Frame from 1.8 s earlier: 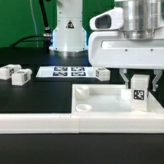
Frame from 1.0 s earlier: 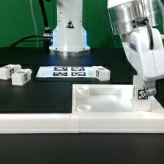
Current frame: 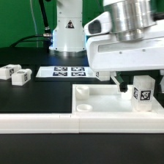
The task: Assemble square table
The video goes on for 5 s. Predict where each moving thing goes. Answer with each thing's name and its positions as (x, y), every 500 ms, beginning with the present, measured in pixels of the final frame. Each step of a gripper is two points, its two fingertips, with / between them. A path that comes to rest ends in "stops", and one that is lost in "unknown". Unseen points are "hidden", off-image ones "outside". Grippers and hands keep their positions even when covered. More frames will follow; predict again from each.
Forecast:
white table leg with tags: (143, 94) (143, 94) (142, 94) (141, 94) (141, 94) (141, 93) (140, 93) stops
robot gripper: (125, 92)/(163, 93) (128, 92)/(159, 94) (131, 93)/(155, 94) (133, 90)/(151, 97) (137, 89)/(149, 99) (140, 89)/(148, 100) (141, 89)/(147, 100) (144, 79)/(150, 90) (147, 64)/(154, 73) (149, 56)/(156, 63) (147, 50)/(160, 55)

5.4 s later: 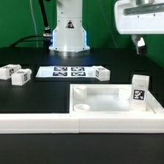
white table leg with tags: (101, 73) (101, 73) (101, 73) (101, 73) (101, 73) (101, 73) (101, 73) (101, 73) (102, 73) (102, 70) (103, 68)
robot gripper: (142, 54)/(163, 56) (135, 58)/(163, 59) (125, 61)/(159, 61) (111, 66)/(137, 63) (105, 66)/(130, 63) (103, 66)/(127, 63) (99, 68)/(123, 65) (96, 71)/(119, 68) (93, 73)/(116, 71) (96, 71)/(115, 69) (98, 68)/(113, 67)

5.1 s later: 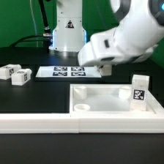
white table leg with tags: (103, 68) (96, 42) (97, 46) (105, 41) (104, 48) (104, 48) (100, 49) (83, 54) (66, 58) (77, 61) (90, 64)
robot gripper: (98, 68)/(113, 67) (90, 40)/(105, 39) (92, 42)/(107, 41) (94, 34)/(112, 31) (93, 36)/(112, 34) (93, 37)/(112, 34) (89, 37)/(109, 35) (73, 40)/(93, 40) (57, 42)/(77, 45) (68, 46)/(88, 48) (81, 49)/(101, 50)

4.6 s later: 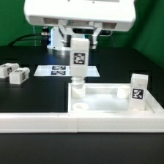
white table leg with tags: (79, 62) (93, 64) (65, 69) (73, 76) (79, 80) (83, 84) (82, 86) (80, 88) stops
robot gripper: (70, 47)/(90, 49) (83, 49)/(104, 50) (55, 54)/(76, 55) (64, 61)/(83, 62) (69, 66)/(89, 66) (73, 70)/(93, 70) (69, 72)/(95, 73) (65, 75)/(97, 75) (63, 75)/(100, 76) (66, 75)/(104, 73) (63, 79)/(102, 77)

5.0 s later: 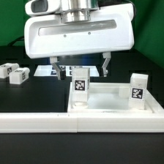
white table leg with tags: (80, 88) (82, 87) (81, 88) (82, 88) (82, 89) (83, 89) (83, 89) (83, 89) (84, 90) (83, 90) (82, 91)
robot gripper: (63, 79)/(102, 77) (72, 80)/(91, 79) (72, 80)/(89, 79) (75, 79)/(85, 81) (79, 78)/(82, 82) (76, 80)/(90, 83) (74, 82)/(98, 83) (71, 83)/(100, 83) (73, 83)/(93, 84) (77, 82)/(84, 86) (80, 81)/(75, 89)

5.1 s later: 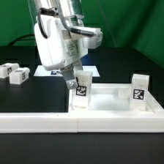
robot gripper: (81, 81)/(73, 89) (77, 81)/(95, 86) (72, 83)/(94, 85) (71, 84)/(89, 86) (76, 83)/(84, 88) (77, 82)/(85, 89) (72, 82)/(96, 88) (62, 86)/(101, 86) (66, 88)/(95, 88) (72, 86)/(87, 90) (79, 83)/(79, 92)

